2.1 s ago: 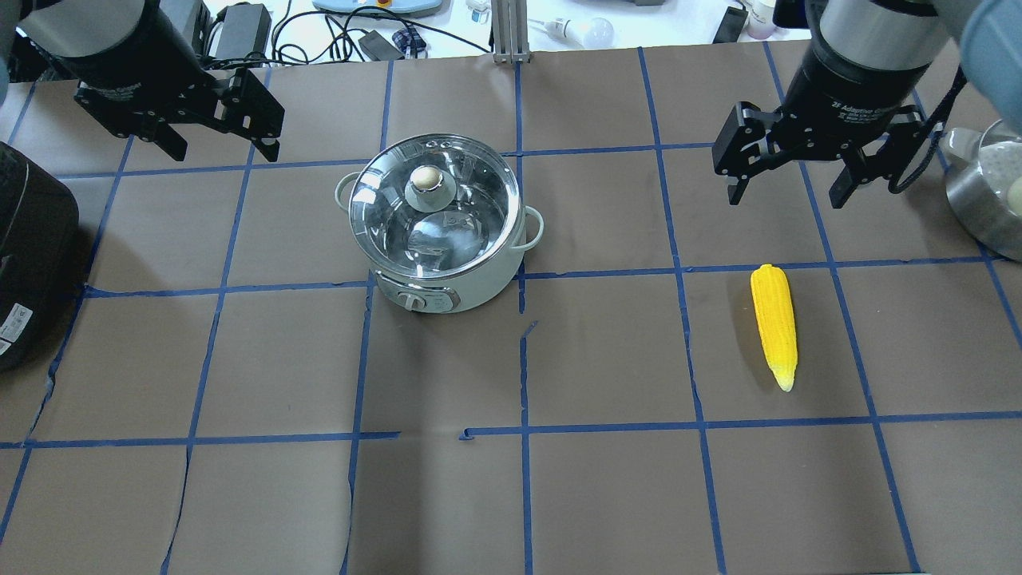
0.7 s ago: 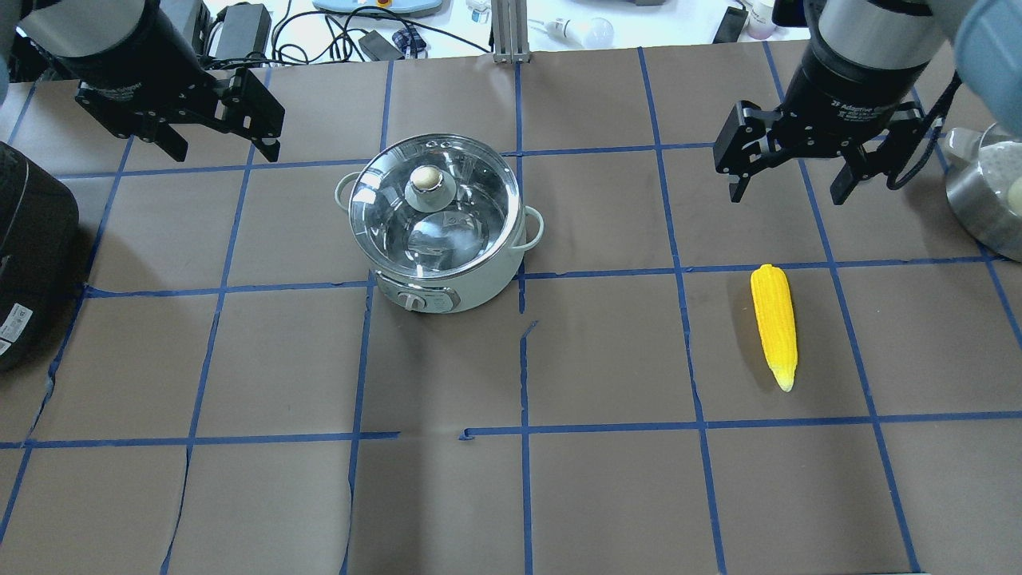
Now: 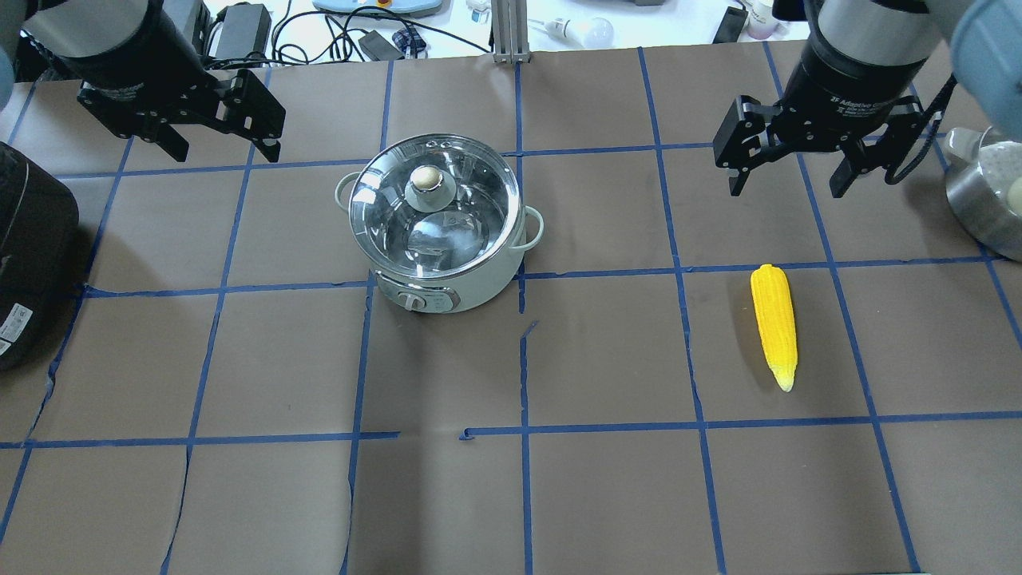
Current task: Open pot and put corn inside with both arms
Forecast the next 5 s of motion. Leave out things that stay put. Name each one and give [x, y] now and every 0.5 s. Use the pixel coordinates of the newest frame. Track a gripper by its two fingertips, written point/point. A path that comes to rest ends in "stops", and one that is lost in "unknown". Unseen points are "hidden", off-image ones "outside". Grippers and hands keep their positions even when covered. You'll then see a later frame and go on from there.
glass pot lid: [434, 203] [434, 203] [434, 203] [434, 203] [434, 203] [434, 203] [434, 202] [423, 193] [375, 198] [298, 216] [221, 233]
robot's left gripper: [190, 156]/[274, 155] [209, 159]/[292, 157] [320, 162]/[398, 159] [389, 171]/[456, 164] [405, 178]/[470, 173] [400, 176]/[461, 173] [407, 180]/[457, 176] [407, 177]/[441, 174] [331, 148]/[366, 142] [192, 170]/[225, 166] [187, 207]/[217, 208]
robot's right gripper: [736, 189]/[828, 191] [736, 190]/[829, 191] [738, 190]/[831, 191] [740, 189]/[833, 191] [747, 193]/[840, 195] [790, 206]/[880, 211] [779, 229]/[856, 234] [754, 272]/[819, 267] [743, 290]/[803, 288] [738, 303]/[792, 302] [751, 311]/[778, 310]

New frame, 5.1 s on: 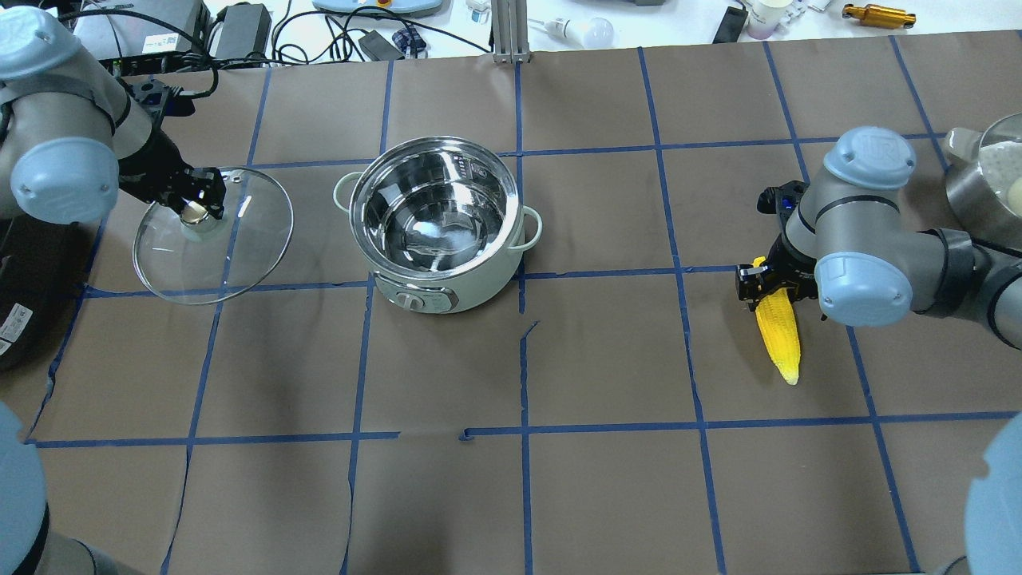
glass pot lid: [212, 235] [208, 258] [206, 268] [208, 271] [211, 274] stops
yellow corn cob: [776, 321] [763, 252] [692, 180] [595, 162] [501, 165] [455, 176] [450, 194] [445, 213] [442, 220] stops
robot's left gripper: [188, 211]/[218, 212] [186, 237]/[217, 237] [183, 247]/[213, 247] [185, 249]/[214, 249] [188, 253]/[217, 252] [177, 251]/[224, 250] [162, 237]/[220, 236] [146, 211]/[213, 210] [175, 186]/[255, 184] [204, 178]/[291, 180] [215, 163]/[303, 165]
robot's right gripper: [752, 307]/[779, 307] [749, 242]/[779, 244] [684, 162]/[707, 165] [574, 123]/[597, 127] [484, 127]/[507, 129] [432, 174]/[454, 173] [417, 188]/[468, 180] [421, 171]/[485, 161] [542, 149]/[612, 147] [679, 188]/[758, 184] [713, 200]/[799, 198]

